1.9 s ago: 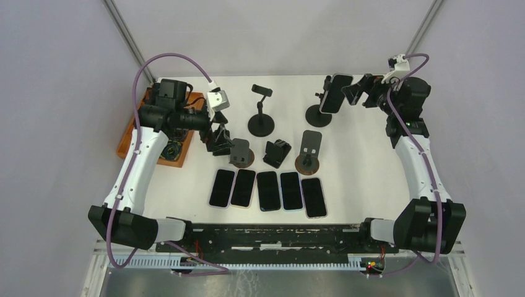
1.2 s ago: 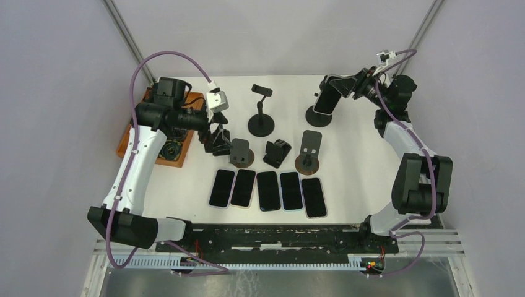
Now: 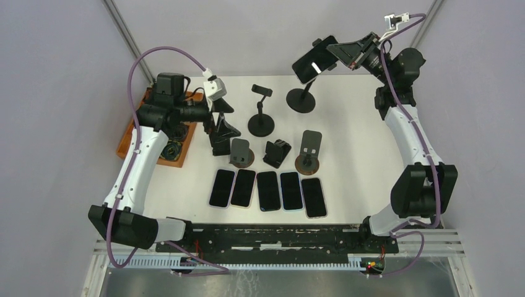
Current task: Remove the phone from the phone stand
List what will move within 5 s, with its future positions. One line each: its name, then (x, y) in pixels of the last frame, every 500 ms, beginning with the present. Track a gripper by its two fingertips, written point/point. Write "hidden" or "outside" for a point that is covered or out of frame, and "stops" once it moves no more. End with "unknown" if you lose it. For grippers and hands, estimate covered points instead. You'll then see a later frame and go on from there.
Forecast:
black smartphone: (316, 59) (292, 89) (269, 118) (249, 133) (242, 139) (243, 143) (245, 148) (246, 153) (259, 143) (291, 107) (330, 120)
black clamp phone stand with round base: (307, 81) (283, 111) (259, 141) (242, 156) (237, 161) (237, 163) (237, 165) (233, 167) (230, 168) (225, 172) (225, 168)
robot's left gripper: (234, 111)/(241, 133) (237, 99)/(244, 121) (238, 109)/(242, 133) (244, 119)/(244, 144) (248, 137)/(247, 152) (245, 147)/(245, 148) (244, 148)/(244, 149) (243, 154)/(242, 155) (241, 159)/(240, 160) (232, 168)/(232, 169) (234, 160)/(233, 161)
robot's right gripper: (329, 46)/(329, 46) (304, 64)/(303, 63) (278, 97)/(277, 96) (257, 111)/(256, 110) (246, 116)/(245, 115) (248, 124)/(247, 122) (254, 138)/(251, 126) (253, 135)/(252, 133) (261, 129)/(260, 126) (306, 83)/(306, 80) (335, 98)/(338, 97)

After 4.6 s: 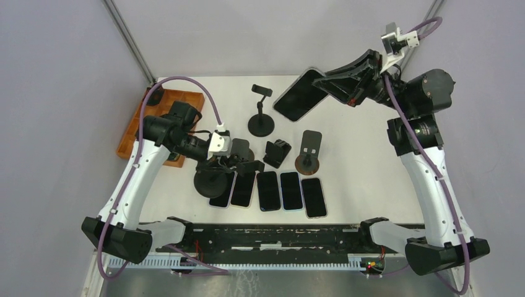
black smartphone: (302, 94) (340, 130) (336, 179) (332, 183) (339, 184) stops
black clamp phone stand with round base: (223, 174) (226, 166) (227, 163) (230, 161) (231, 160) (231, 160) (236, 159) (258, 144) (298, 104) (311, 101) (313, 103)
robot's left gripper: (232, 168)/(232, 169) (234, 160)/(234, 161) (235, 157)/(235, 158) (237, 153)/(237, 154) (237, 152)/(237, 153) (238, 152)/(238, 153) (239, 151)/(239, 152) (240, 135)/(238, 164) (229, 117)/(239, 140) (219, 115)/(234, 133) (210, 114)/(228, 128)
robot's right gripper: (316, 78)/(317, 75) (342, 113)/(345, 113) (333, 163)/(336, 163) (329, 169)/(337, 166) (325, 137)/(338, 134) (265, 148)/(268, 128) (245, 151)/(246, 143) (259, 129)/(260, 125) (304, 71)/(309, 69) (305, 87)/(310, 85) (308, 89)/(320, 85)

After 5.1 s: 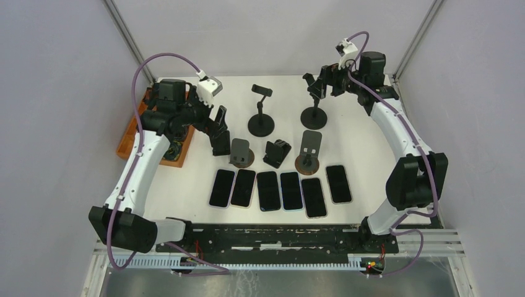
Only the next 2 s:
robot's left gripper: (209, 113)/(227, 126) (197, 113)/(217, 120) (204, 139)/(222, 145) (201, 139)/(220, 144) (192, 138)/(213, 141)
robot's right gripper: (309, 88)/(326, 82) (348, 94)/(374, 92) (359, 153)/(383, 157) (365, 145)/(390, 151) (356, 141)/(381, 144)

